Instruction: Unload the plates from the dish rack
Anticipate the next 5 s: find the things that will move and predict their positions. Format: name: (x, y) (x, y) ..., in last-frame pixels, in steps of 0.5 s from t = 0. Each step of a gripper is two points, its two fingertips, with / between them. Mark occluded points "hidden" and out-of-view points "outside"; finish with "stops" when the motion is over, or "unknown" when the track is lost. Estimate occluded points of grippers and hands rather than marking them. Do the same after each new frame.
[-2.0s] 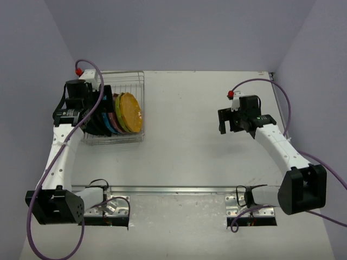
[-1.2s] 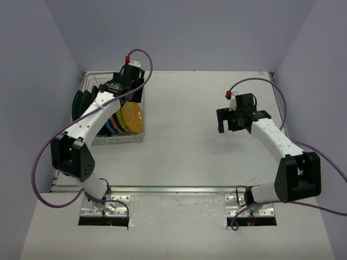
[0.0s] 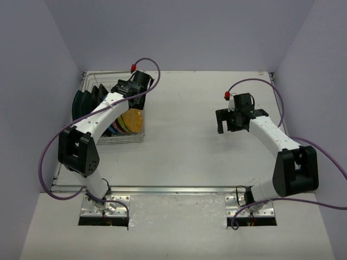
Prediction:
orange dotted plate: (131, 112) (131, 112) (131, 112) (131, 112) (131, 112) (132, 112) (132, 112) (132, 112) (132, 109) (143, 104) (159, 103)
robot's left gripper: (119, 101)/(133, 105) (119, 101)/(133, 105) (125, 101)/(138, 107) (124, 101)/(137, 106) (119, 103)/(132, 107) (121, 103)/(133, 107) (127, 104)/(134, 106) (134, 116)/(139, 117) (127, 110)/(130, 110) (123, 98)/(126, 99) (147, 98)/(149, 99)
robot's right gripper: (219, 130)/(236, 128) (219, 130)/(237, 128) (219, 130)/(237, 128) (219, 130)/(237, 128) (219, 130)/(237, 128) (219, 131)/(237, 128) (219, 131)/(237, 128) (220, 131)/(237, 128) (219, 130)/(236, 128) (218, 130)/(235, 127) (204, 116)/(218, 113)

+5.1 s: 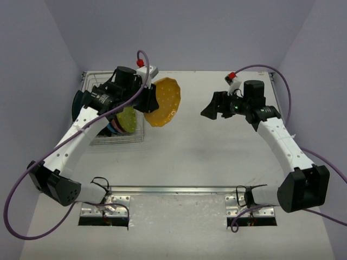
orange dotted plate: (162, 102) (175, 119) (178, 118) (181, 117) (179, 110) (177, 102) stops
robot's left gripper: (154, 103)/(156, 104) (173, 123)/(174, 124) (170, 121)/(171, 121) (148, 101)/(162, 104) (123, 88)/(143, 92) (116, 95)/(136, 98) (111, 98)/(131, 100) (113, 104)/(130, 106) (116, 110)/(132, 112) (122, 110)/(127, 111) (119, 106)/(122, 106)
robot's right gripper: (202, 112)/(215, 110) (193, 112)/(201, 112) (189, 118)/(190, 118) (195, 118)/(196, 118) (190, 105)/(192, 106) (188, 104)/(189, 106) (185, 93)/(194, 101) (198, 83)/(212, 88) (202, 91)/(216, 96) (200, 97)/(215, 102) (199, 98)/(214, 103)

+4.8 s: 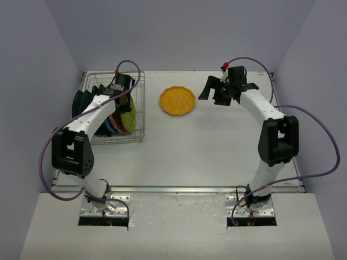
green dotted plate: (128, 113) (125, 102) (139, 98) (160, 111) (173, 116) (181, 106) (183, 99) (179, 99) stops
robot's left gripper: (121, 109)/(124, 110) (114, 93)/(117, 94) (136, 97)/(139, 98) (159, 110)/(160, 110) (147, 102)/(158, 102) (128, 87)/(142, 86) (125, 91)/(140, 90) (124, 94)/(139, 94) (119, 93)/(136, 93) (105, 95)/(121, 96) (108, 104)/(121, 106)
robot's right gripper: (200, 98)/(214, 103) (197, 98)/(211, 102) (189, 97)/(198, 98) (173, 108)/(176, 106) (176, 110)/(177, 109) (194, 99)/(196, 100) (192, 96)/(193, 98) (181, 92)/(192, 97) (183, 94)/(199, 95) (188, 91)/(204, 91) (196, 97)/(214, 95)

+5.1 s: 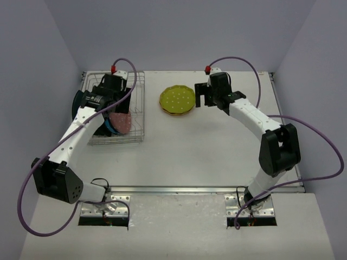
pink dotted plate: (119, 114) (119, 114) (119, 114) (122, 113) (121, 113) (119, 104) (130, 97) (155, 104) (161, 107) (171, 103) (182, 97)
robot's left gripper: (109, 104)/(122, 107) (108, 109)/(122, 112) (108, 108)/(121, 111) (116, 107)/(120, 108) (115, 106)/(118, 107) (112, 96)/(115, 97) (114, 85)/(117, 86) (142, 97)/(144, 97) (150, 100)/(151, 101) (128, 96)/(142, 94) (120, 94)/(136, 92)
robot's right gripper: (197, 101)/(215, 99) (199, 107)/(216, 105) (199, 108)/(217, 106) (199, 109)/(216, 107) (198, 109)/(216, 107) (197, 109)/(215, 107) (192, 106)/(208, 104) (179, 106)/(190, 103) (176, 112)/(177, 112) (188, 108)/(189, 109) (191, 99)/(192, 100)

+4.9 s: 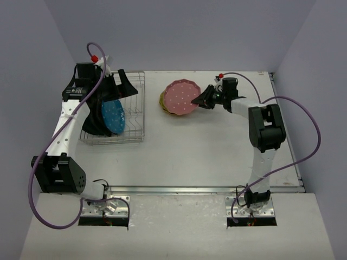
robot's left gripper: (122, 94)/(137, 92) (118, 93)/(134, 92) (118, 93)/(134, 92) (113, 93)/(131, 91) (96, 90)/(114, 89) (98, 100)/(110, 101) (107, 105)/(118, 108) (107, 107)/(118, 110) (105, 100)/(117, 103) (103, 103)/(115, 106) (104, 105)/(113, 107)
robot's right gripper: (192, 101)/(193, 103) (190, 99)/(191, 100) (187, 98)/(190, 101) (181, 97)/(192, 104) (188, 96)/(203, 100) (191, 104)/(207, 107) (192, 106)/(209, 109) stops

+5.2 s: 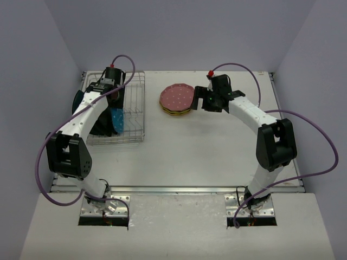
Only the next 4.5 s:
blue dotted plate: (116, 113) (117, 113) (116, 112) (113, 103) (121, 100) (132, 103) (139, 107) (145, 107) (183, 85) (182, 93)
robot's left gripper: (113, 105)/(118, 106) (113, 106)/(117, 107) (111, 106)/(114, 106) (107, 94)/(110, 95) (111, 91)/(114, 92) (116, 93)/(119, 93) (128, 99)/(130, 99) (121, 97)/(132, 96) (111, 91)/(128, 90) (109, 93)/(126, 92)
robot's right gripper: (191, 107)/(207, 110) (191, 108)/(207, 110) (190, 108)/(206, 110) (189, 107)/(204, 109) (183, 104)/(196, 105) (168, 98)/(175, 99) (151, 110)/(155, 113) (158, 111)/(158, 112) (195, 92)/(195, 94) (192, 98)/(193, 99)

